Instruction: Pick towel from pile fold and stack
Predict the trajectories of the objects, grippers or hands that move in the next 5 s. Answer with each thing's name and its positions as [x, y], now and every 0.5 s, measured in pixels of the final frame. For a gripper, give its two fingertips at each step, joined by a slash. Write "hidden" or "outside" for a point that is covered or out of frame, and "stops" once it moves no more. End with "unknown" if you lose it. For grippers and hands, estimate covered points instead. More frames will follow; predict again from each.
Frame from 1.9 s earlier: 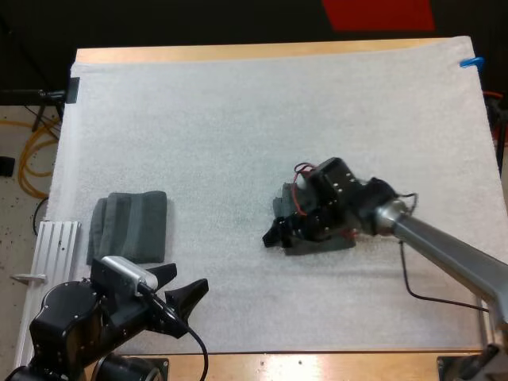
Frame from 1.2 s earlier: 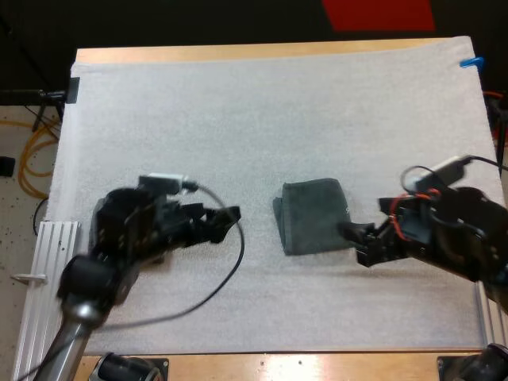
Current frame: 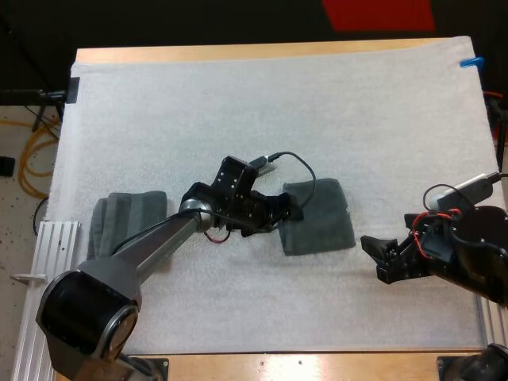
dark gray folded towel: [314, 217] [317, 218] [320, 219] [255, 214] [190, 208] [125, 203] [123, 213] [122, 218] stops
robot's left gripper: [282, 225]/[310, 209] [306, 234]/[334, 216] [315, 231]/[319, 229] [234, 206]/[236, 206] [137, 214]/[139, 214] [121, 205]/[124, 205] [102, 204]/[118, 204] [107, 212]/[122, 212] [128, 235]/[142, 233] [130, 185]/[143, 182] [137, 195]/[150, 191]

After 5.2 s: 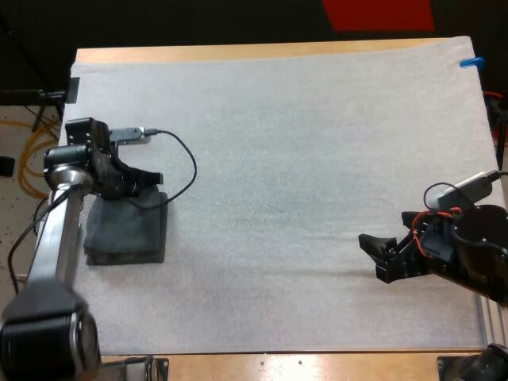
robot's left gripper: [132, 179]/[146, 176] [174, 163]/[189, 165] [147, 167]/[165, 170] [81, 178]/[101, 177] [45, 251]/[69, 250] [68, 330]/[90, 329] [78, 307]/[99, 306] [98, 278]/[116, 277] [101, 275]/[119, 274] [106, 273]/[124, 273] [106, 274]/[124, 273]
robot's right gripper: [362, 241]/[399, 209] [348, 218]/[385, 188] [434, 172]/[482, 155] [449, 188]/[502, 169] [479, 226]/outside [478, 274]/outside [470, 266]/outside [457, 261]/outside [452, 273]/[505, 260] stops

